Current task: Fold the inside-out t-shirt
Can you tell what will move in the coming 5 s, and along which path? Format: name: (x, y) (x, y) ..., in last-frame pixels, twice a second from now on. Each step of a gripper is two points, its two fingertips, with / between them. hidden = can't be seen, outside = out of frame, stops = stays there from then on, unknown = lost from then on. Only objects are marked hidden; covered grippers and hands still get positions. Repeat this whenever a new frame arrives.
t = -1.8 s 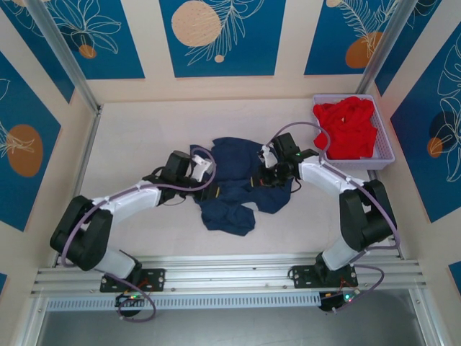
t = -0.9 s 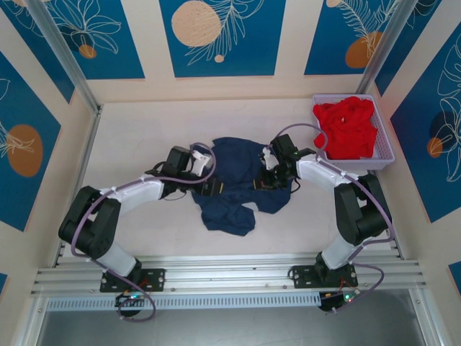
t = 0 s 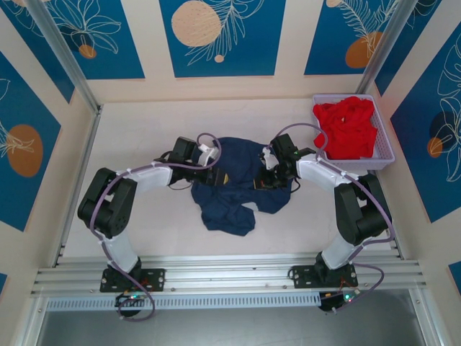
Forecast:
navy blue t-shirt: (240, 184) (240, 183) (240, 183) (236, 181) (231, 178) (218, 170) (207, 158) (207, 160) (212, 171) stops
robot's left gripper: (222, 178)/(227, 179) (222, 174)/(222, 174) (220, 174)/(220, 174) (199, 155)/(199, 155) (161, 138)/(161, 138) (155, 130)/(155, 130) (117, 97)/(117, 97) (124, 115)/(124, 115) (139, 149)/(139, 149) (142, 151)/(142, 151) (142, 151)/(142, 151)
robot's right gripper: (256, 186)/(257, 186) (259, 181)/(259, 181) (254, 177)/(260, 179) (261, 154)/(271, 157) (276, 167)/(290, 170) (283, 169)/(283, 169) (305, 134)/(306, 134) (290, 149)/(291, 149) (270, 175)/(282, 178) (265, 175)/(277, 175) (269, 186)/(276, 186)

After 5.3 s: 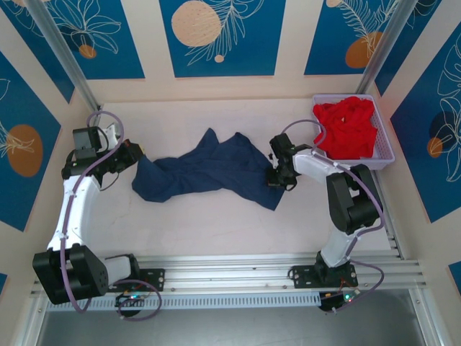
navy blue t-shirt: (212, 171) (218, 164) (197, 108) (191, 100) (189, 104) (186, 108) (201, 158) (208, 175) stops
robot's left gripper: (142, 151)/(142, 151) (133, 138)/(133, 138) (61, 37)/(61, 37) (65, 52)/(65, 52) (110, 59)/(110, 59) (49, 40)/(49, 40) (48, 17)/(48, 17) (141, 70)/(150, 67) (164, 114)/(178, 108) (232, 179)/(245, 183) (274, 200)/(280, 216)
robot's right gripper: (273, 184)/(273, 184) (295, 128)/(296, 128) (340, 68)/(341, 68) (346, 88)/(347, 88) (322, 83)/(323, 83) (352, 79)/(352, 78) (359, 75)/(359, 75) (297, 80)/(305, 81) (277, 148)/(289, 149) (289, 203)/(298, 206) (295, 194)/(295, 195)

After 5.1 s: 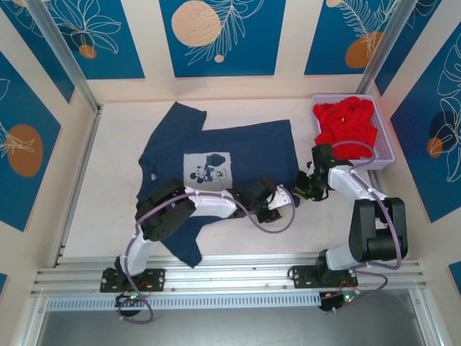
robot's left gripper: (274, 201)/(278, 213) (272, 196)/(272, 196) (269, 195)/(270, 195) (270, 195)/(270, 195) (257, 190)/(257, 190) (252, 193)/(252, 193) stops
robot's right gripper: (295, 193)/(296, 193) (299, 181)/(306, 184) (280, 198)/(293, 202) (281, 195)/(286, 198) (280, 172)/(281, 172) (277, 168)/(284, 168) (264, 191)/(280, 187) (275, 178)/(286, 175) (278, 175)/(290, 174) (274, 183)/(280, 183) (284, 175)/(284, 175)

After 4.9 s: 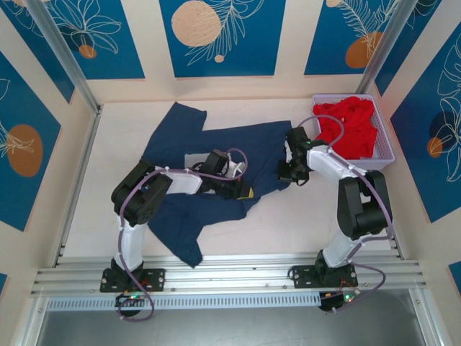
navy blue t-shirt: (205, 174) (206, 174) (206, 174) (206, 175) (207, 176) (210, 178) (210, 178) (209, 177) (211, 172) (214, 166) (215, 163)
robot's left gripper: (252, 196)/(252, 196) (254, 196)/(254, 196) (254, 197)/(254, 197) (254, 197)/(254, 197) (256, 203)/(256, 203) (266, 211)/(266, 211) (244, 197)/(253, 199) (183, 218)/(198, 217) (210, 187)/(224, 186) (199, 191)/(214, 192) (207, 224)/(218, 225)
robot's right gripper: (285, 179)/(286, 179) (274, 164)/(276, 165) (274, 167)/(281, 169) (262, 176)/(273, 173) (281, 182)/(282, 182) (292, 189)/(292, 189) (290, 185)/(291, 185) (287, 180)/(287, 180) (291, 175)/(291, 175) (292, 170)/(292, 170) (291, 170)/(292, 170)

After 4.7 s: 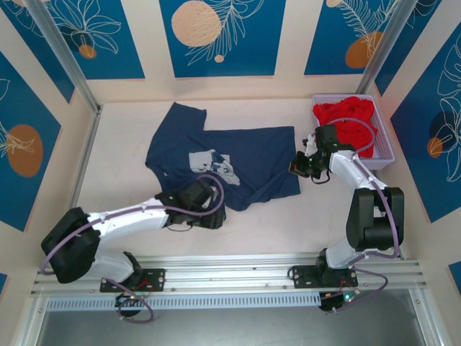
navy blue t-shirt: (215, 163) (215, 163) (215, 163) (215, 163) (215, 163) (215, 164) (206, 149) (203, 122) (197, 160) (205, 174) (206, 174)
robot's left gripper: (206, 217)/(219, 219) (207, 223)/(218, 225) (210, 222)/(220, 223) (213, 220)/(224, 222) (216, 222)/(221, 223) (211, 219)/(211, 219) (152, 140)/(152, 140) (77, 85)/(77, 85) (9, 47)/(9, 47) (139, 63)/(141, 63) (158, 105)/(174, 103)
robot's right gripper: (292, 170)/(292, 170) (291, 170)/(292, 170) (291, 171)/(291, 171) (291, 171)/(291, 171) (291, 171)/(291, 171) (291, 170)/(291, 170) (294, 126)/(295, 126) (325, 87)/(325, 87) (368, 95)/(369, 95) (302, 82)/(303, 82) (270, 117)/(282, 116)

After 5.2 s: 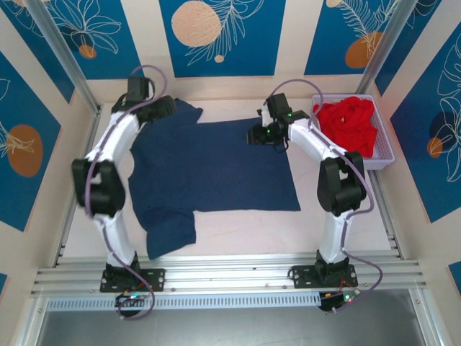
robot's left gripper: (153, 113)/(170, 107) (156, 172)/(173, 164) (157, 140)/(172, 132) (165, 155)/(181, 148) (187, 167)/(205, 163) (183, 169)/(201, 165) (155, 213)/(173, 207) (142, 254)/(156, 246) (152, 254)/(160, 249) (157, 249)/(157, 249) (152, 215)/(152, 215)
robot's right gripper: (253, 139)/(264, 139) (261, 162)/(272, 164) (256, 127)/(266, 131) (275, 168)/(287, 172) (291, 203)/(304, 208) (293, 204)/(299, 207) (293, 203)/(294, 203) (291, 200)/(291, 200) (291, 199)/(291, 199) (291, 198)/(291, 198) (293, 195)/(294, 195)

